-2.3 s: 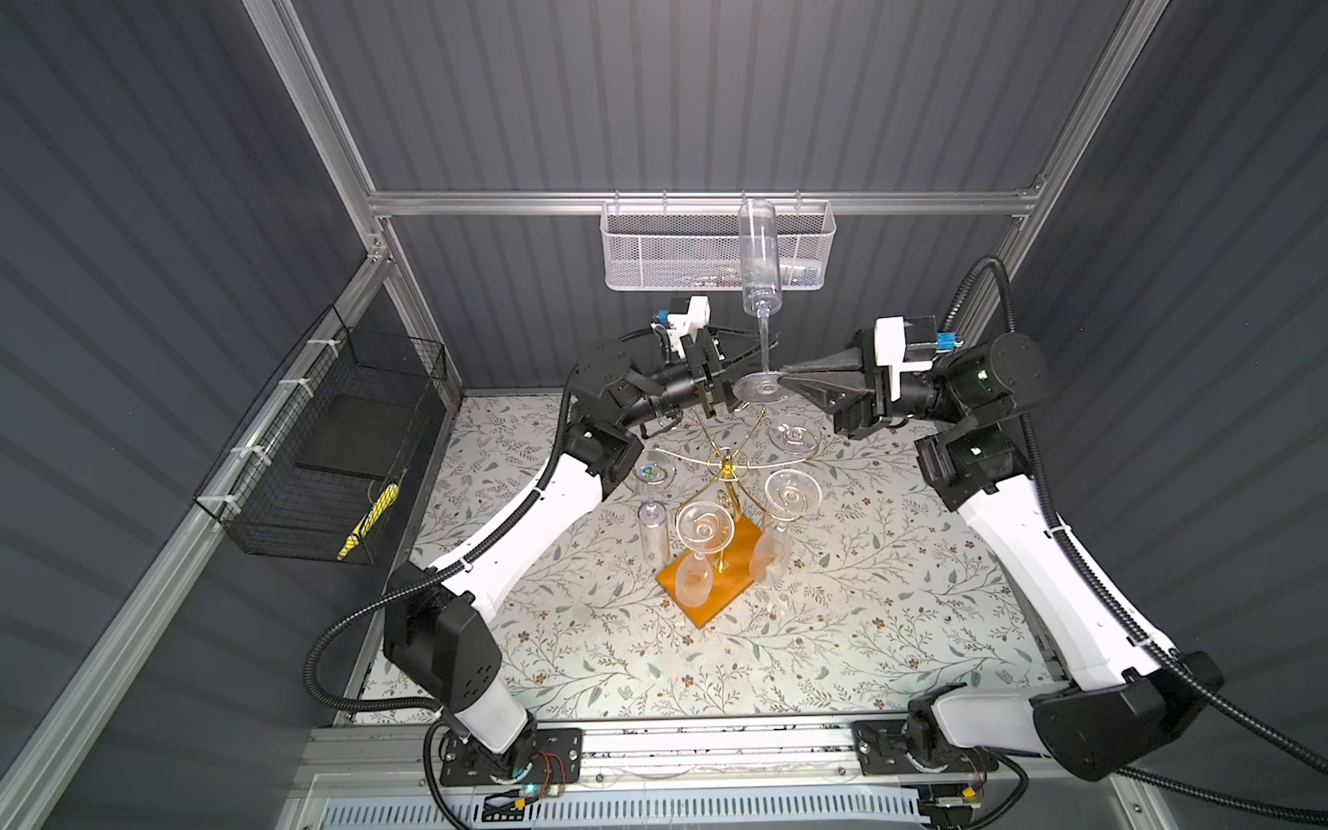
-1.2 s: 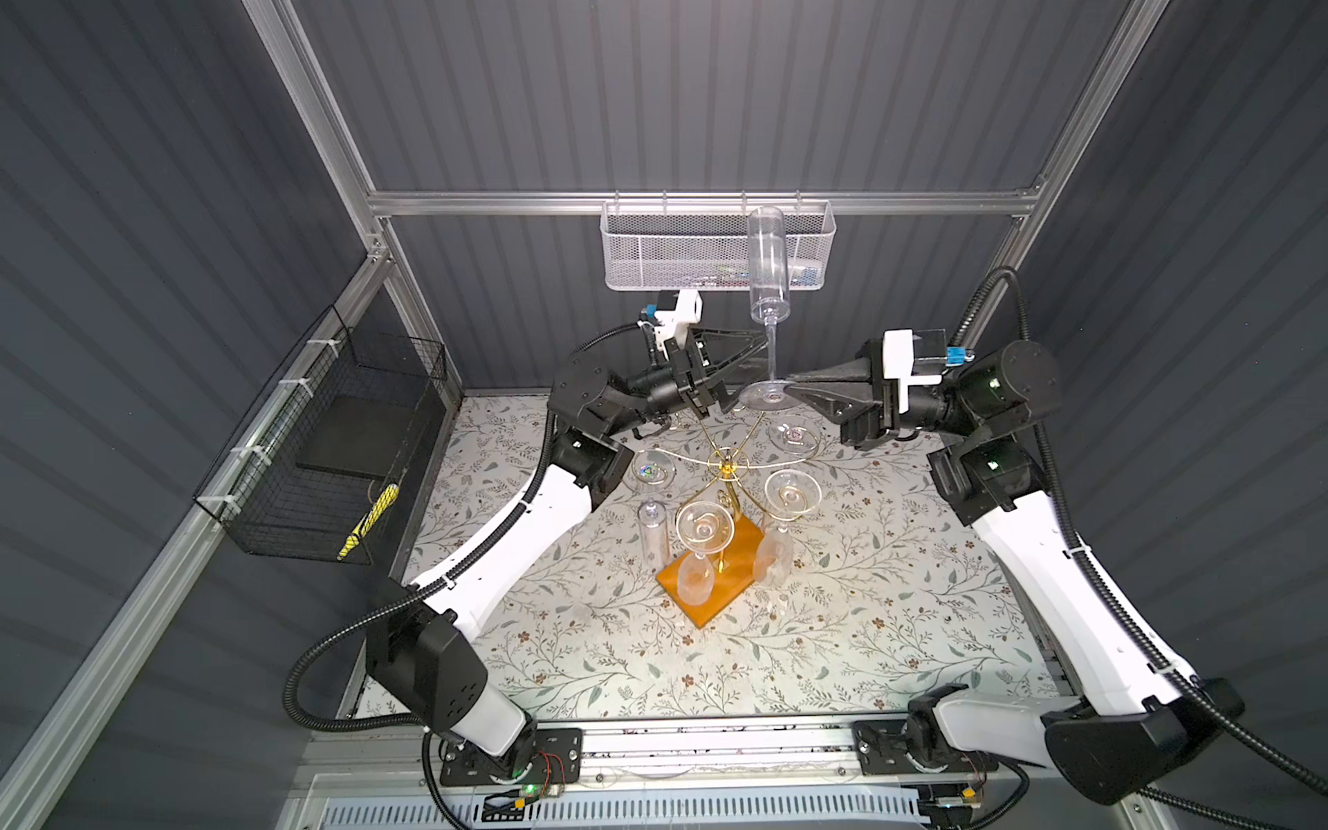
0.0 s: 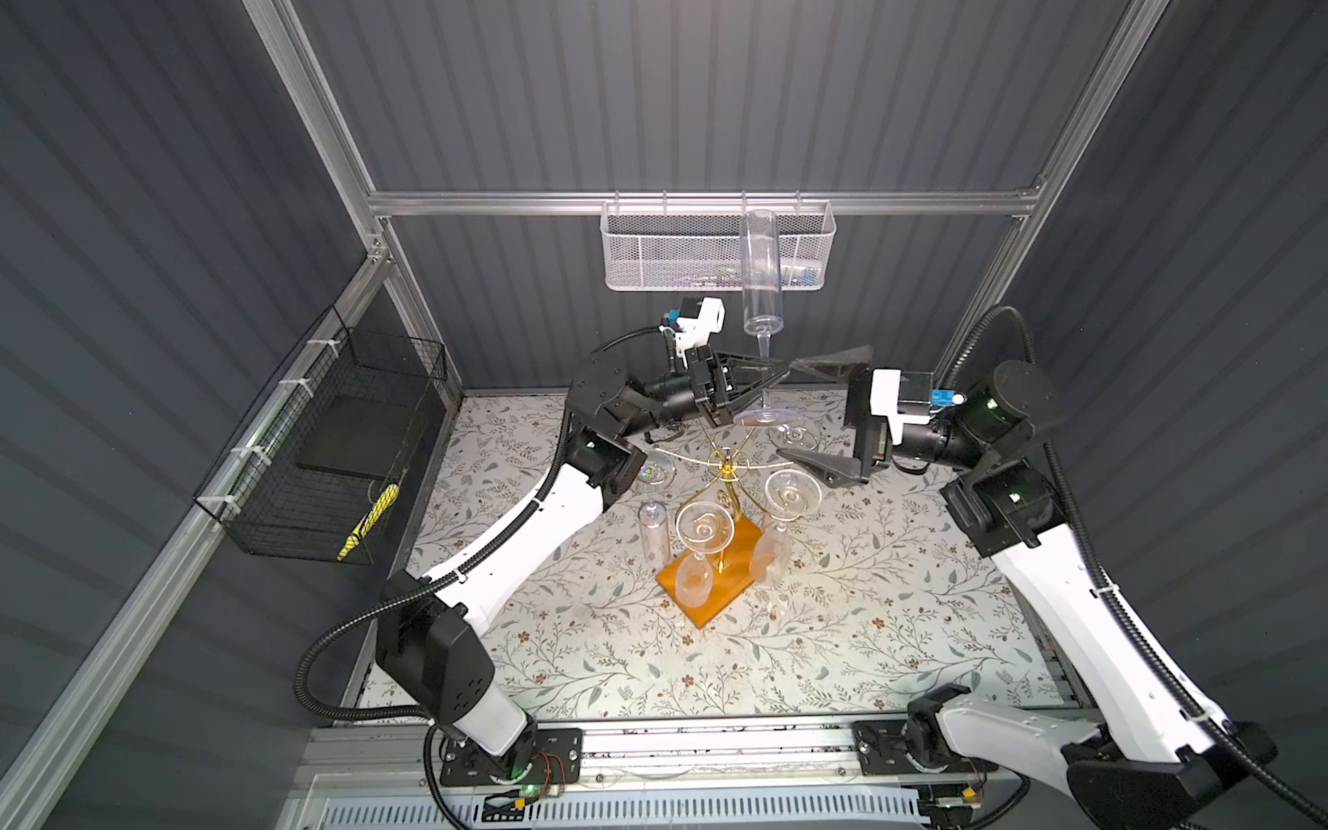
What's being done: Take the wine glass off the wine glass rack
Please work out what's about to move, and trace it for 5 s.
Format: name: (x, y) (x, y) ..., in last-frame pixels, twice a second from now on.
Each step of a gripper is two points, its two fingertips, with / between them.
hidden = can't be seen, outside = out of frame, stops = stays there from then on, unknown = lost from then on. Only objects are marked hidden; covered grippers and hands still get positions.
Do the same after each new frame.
clear champagne flute: (761, 313) (730, 261) (739, 262) (774, 297) (793, 315) (794, 319) (833, 317) (869, 325) (859, 374) (849, 415) (840, 427)
robot's left gripper: (785, 367)/(785, 365) (748, 323)/(750, 325) (729, 328)/(732, 332) (736, 342)/(740, 346) (748, 357)/(751, 361) (740, 340)/(760, 371) (699, 329)/(739, 383) (614, 341)/(672, 390) (575, 364)/(638, 396) (573, 361)/(639, 385) (582, 360)/(646, 384)
robot's right gripper: (781, 456)/(794, 371) (851, 313)/(898, 266) (796, 301)/(820, 273) (762, 305)/(786, 268) (764, 281)/(779, 260) (768, 283)/(783, 263) (804, 276)/(826, 252) (871, 278)/(898, 264) (850, 332)/(873, 325) (826, 371)/(845, 365) (822, 386)/(842, 380)

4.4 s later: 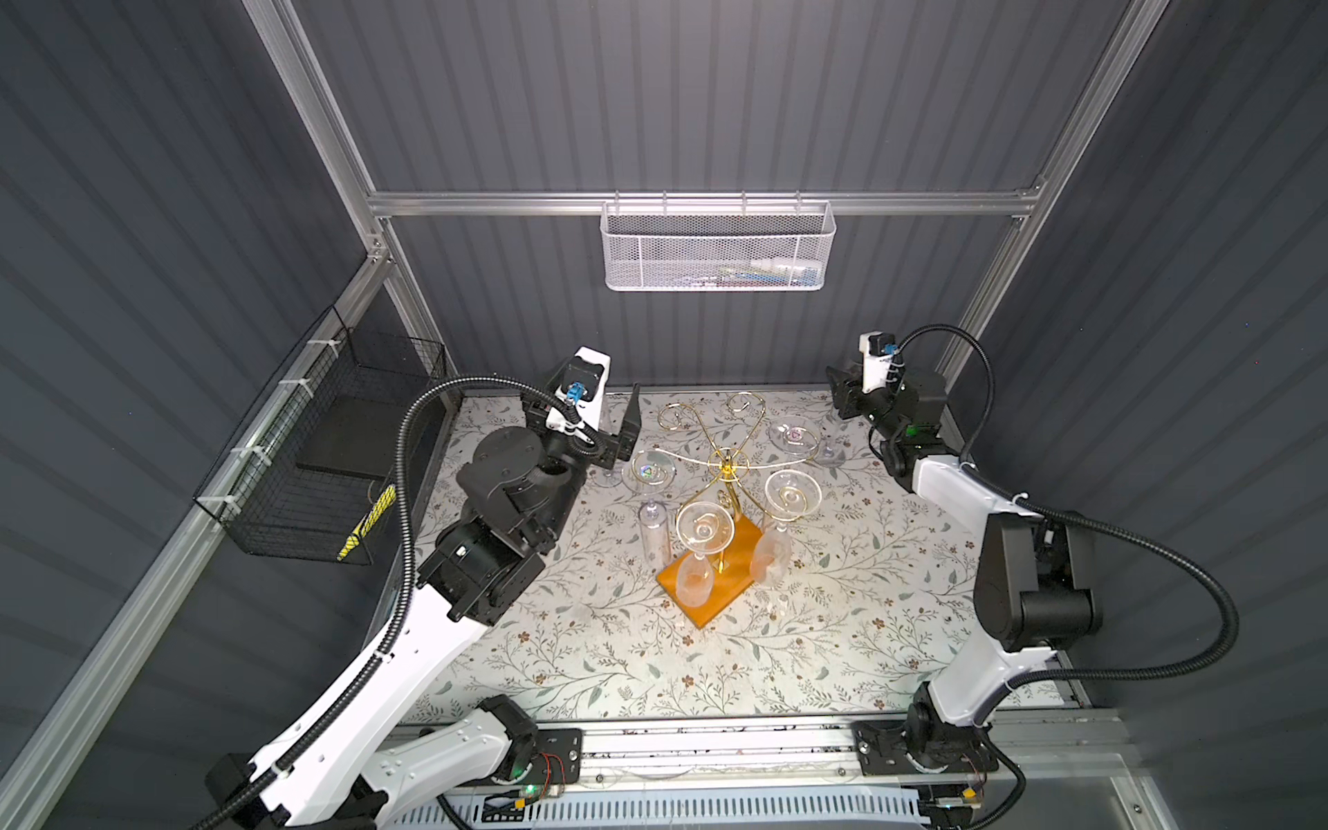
robot's left gripper: (570, 361)/(636, 386) (582, 361)/(646, 385) (582, 357)/(647, 382) (582, 357)/(648, 381) (571, 359)/(638, 377) (544, 408)/(609, 410) (614, 488)/(649, 476) (646, 499)/(660, 478) (636, 489)/(641, 474) stops
robot's right gripper: (828, 365)/(848, 359) (823, 383)/(842, 377) (823, 391)/(842, 385) (813, 395)/(854, 383) (826, 376)/(874, 362) (881, 357)/(938, 355) (866, 437)/(911, 435) (861, 454)/(903, 453) stops

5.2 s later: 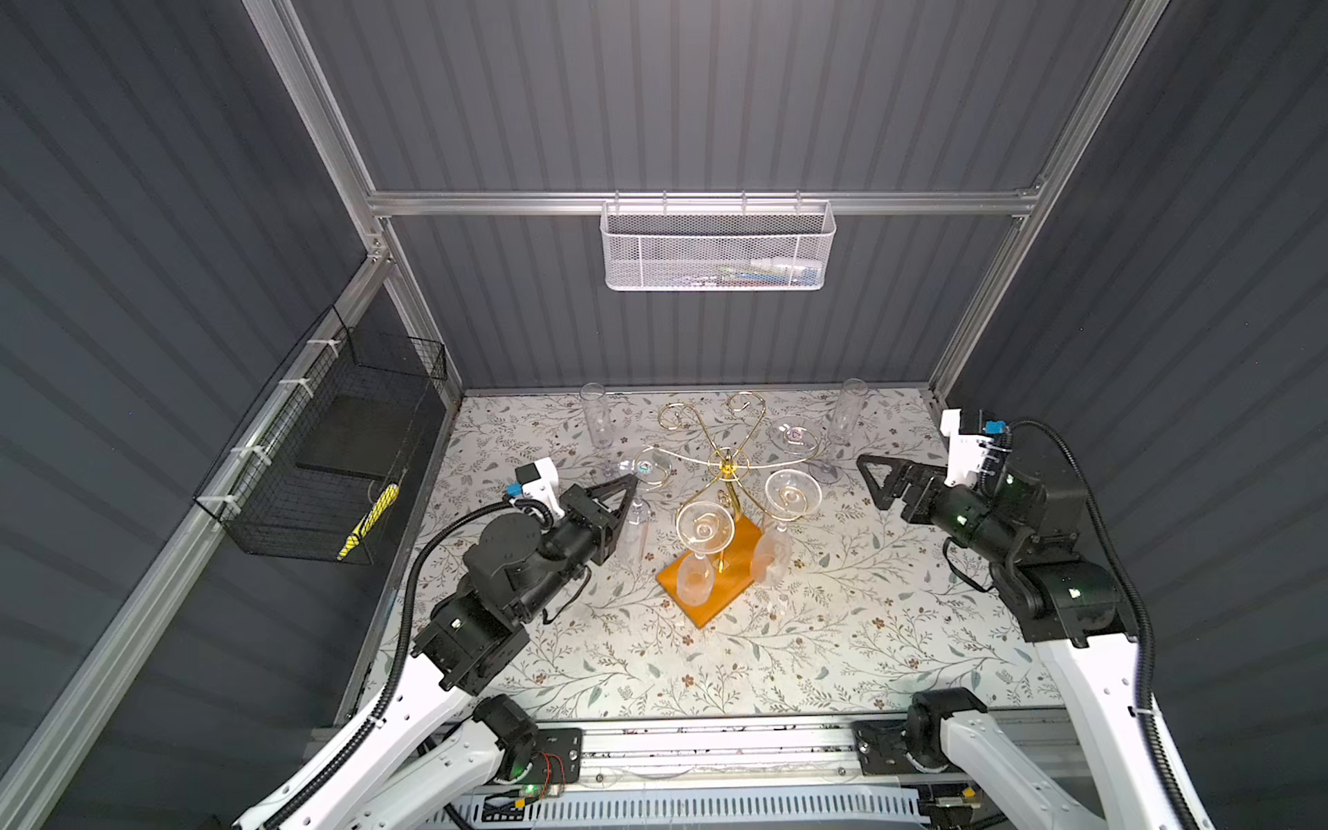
clear champagne flute: (639, 513) (647, 501) (663, 494) (669, 496) (638, 499) (600, 438) (620, 358) (680, 336) (764, 336) (805, 351) (836, 374)
robot's left gripper: (633, 480)/(633, 478) (643, 464)/(643, 461) (665, 457)/(665, 454) (664, 467)/(664, 465) (631, 488)/(631, 486) (595, 432)/(597, 431) (661, 389)/(664, 391) (714, 393)/(717, 395) (792, 436)/(794, 440) (818, 462)/(819, 466) (828, 482)/(829, 486)
robot's right gripper: (859, 457)/(901, 460) (860, 456)/(901, 460) (861, 457)/(903, 460) (862, 457)/(904, 460) (864, 459)/(906, 461) (874, 446)/(916, 446) (879, 415)/(914, 409) (882, 404)/(910, 394) (886, 400)/(903, 389) (865, 408)/(869, 404) (837, 426)/(846, 424)

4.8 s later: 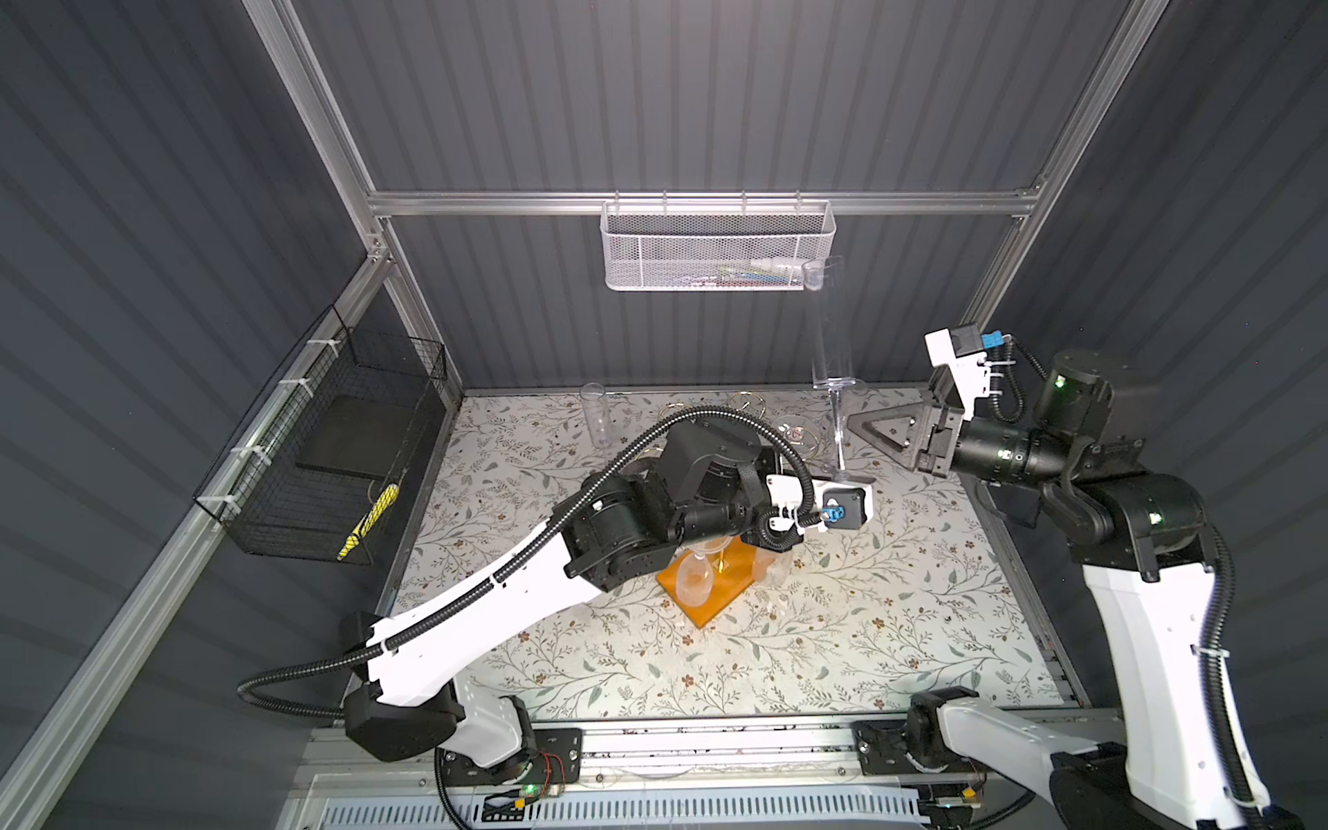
clear champagne flute: (834, 373) (840, 376) (846, 376) (863, 370) (832, 382) (803, 396) (791, 400) (784, 396) (758, 398) (602, 393) (575, 420)
robot's left gripper: (826, 480)/(826, 485) (829, 485)/(829, 489) (830, 467)/(832, 499) (779, 394)/(825, 466) (772, 337)/(821, 390) (787, 320)/(826, 364) (799, 325)/(825, 357) (805, 330)/(823, 354) (788, 335)/(807, 360) (598, 320)/(633, 348) (551, 378)/(590, 394)
robot's right gripper: (846, 424)/(854, 421) (827, 432)/(834, 430) (828, 432)/(829, 432) (846, 433)/(847, 432) (817, 445)/(818, 443) (798, 459)/(800, 456) (793, 459)/(794, 457) (788, 457)/(789, 454) (802, 477)/(844, 410) (881, 456)/(942, 397) (870, 449)/(934, 395)

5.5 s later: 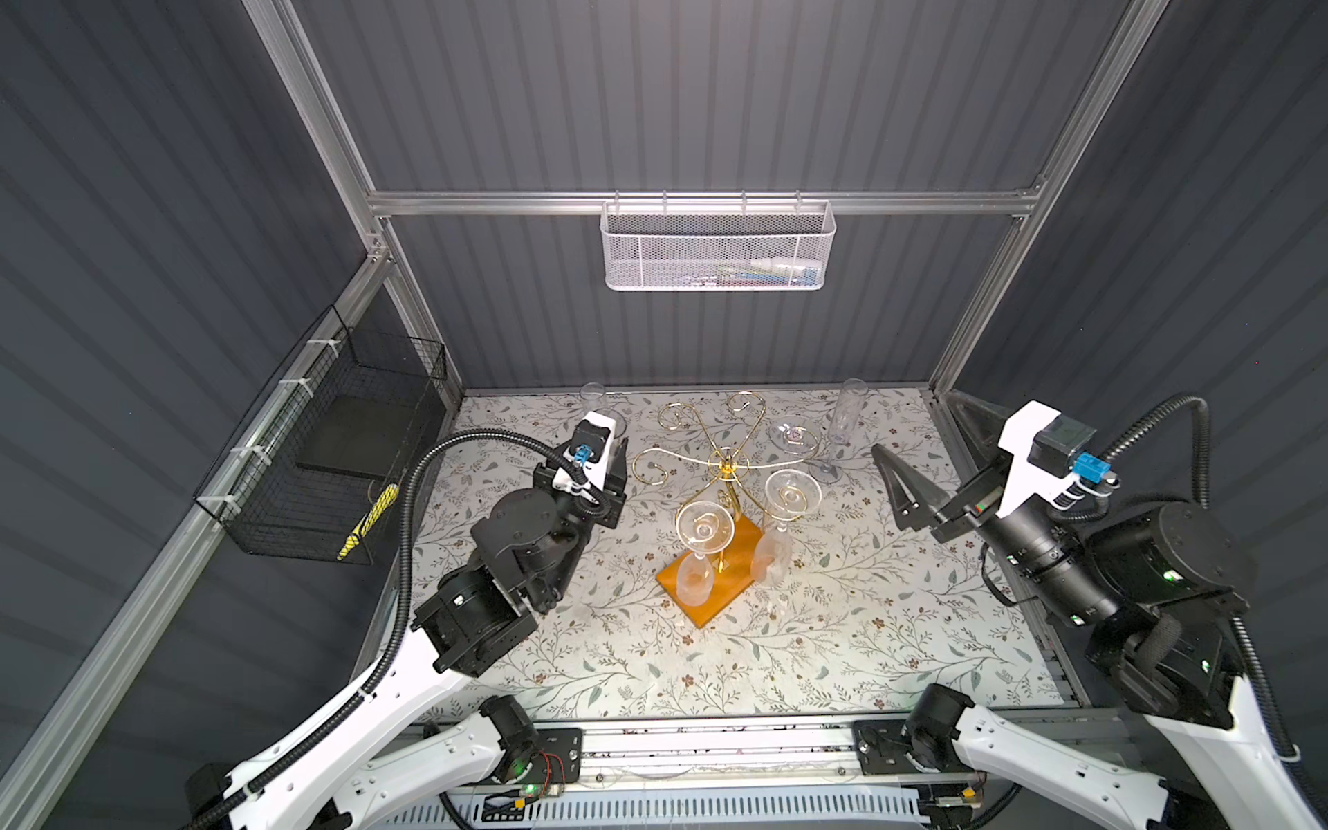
clear champagne flute: (589, 454) (575, 452) (591, 450) (604, 457) (611, 466) stops
robot's left gripper: (591, 429)/(624, 442) (565, 420)/(596, 425) (585, 415)/(611, 419) (599, 420)/(623, 425) (603, 426)/(626, 431) (603, 434)/(626, 438) (596, 435)/(631, 442) (582, 419)/(625, 428) (542, 425)/(592, 432) (539, 463)/(588, 464) (533, 474)/(583, 473)
robot's right gripper: (878, 445)/(946, 393) (886, 442)/(957, 394) (901, 436)/(978, 399) (891, 423)/(975, 393) (893, 420)/(977, 395) (892, 421)/(974, 397) (891, 422)/(973, 398) (892, 425)/(973, 399) (873, 421)/(945, 410) (850, 460)/(908, 453) (831, 476)/(878, 470)

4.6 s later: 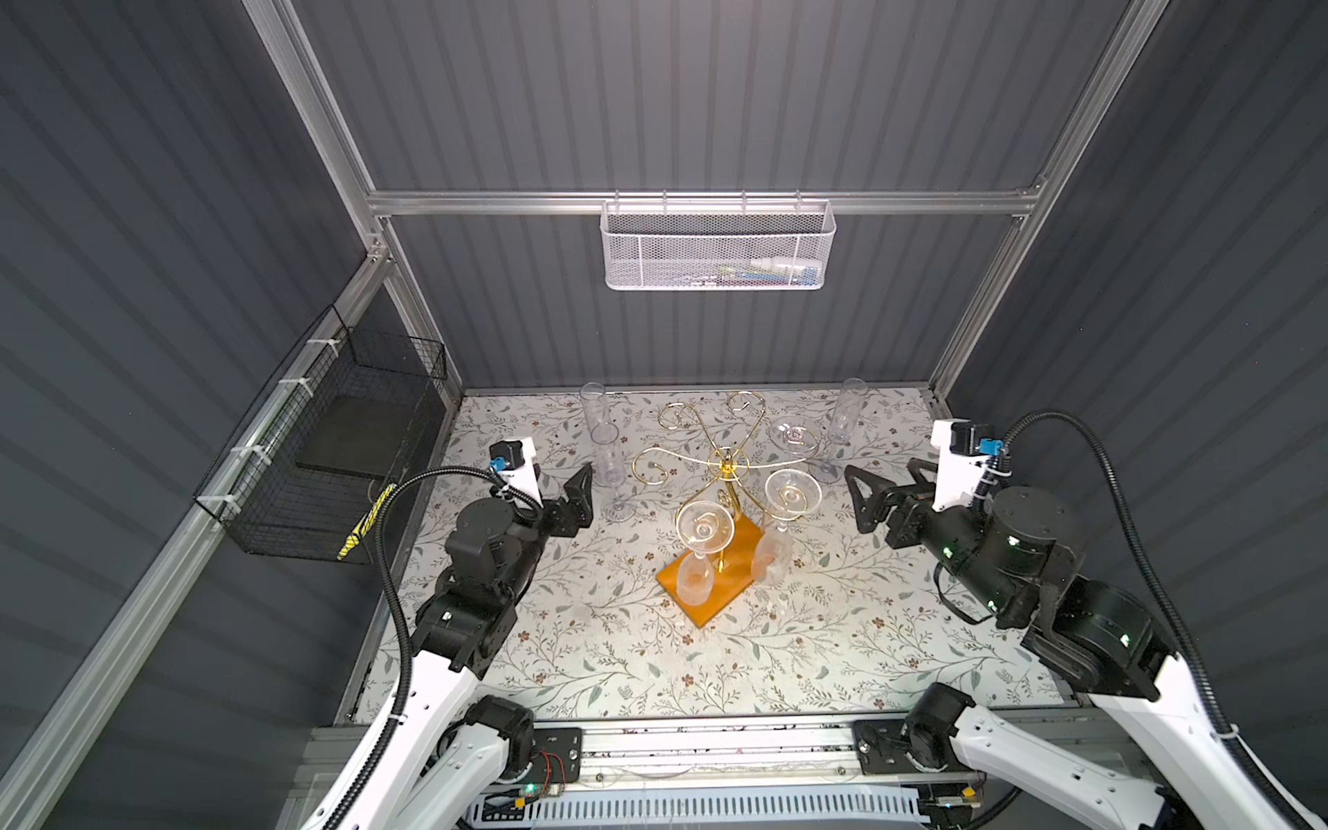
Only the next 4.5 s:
robot's left gripper: (539, 467)/(588, 467) (533, 473)/(583, 472) (538, 472)/(586, 469) (531, 476)/(579, 472) (526, 489)/(575, 484) stops
robot's right gripper: (847, 465)/(903, 458) (829, 476)/(875, 470) (837, 428)/(864, 433) (814, 400)/(826, 410) (797, 404)/(803, 412) (796, 411)/(800, 417) (797, 413)/(799, 417) (799, 415)/(800, 416) stops

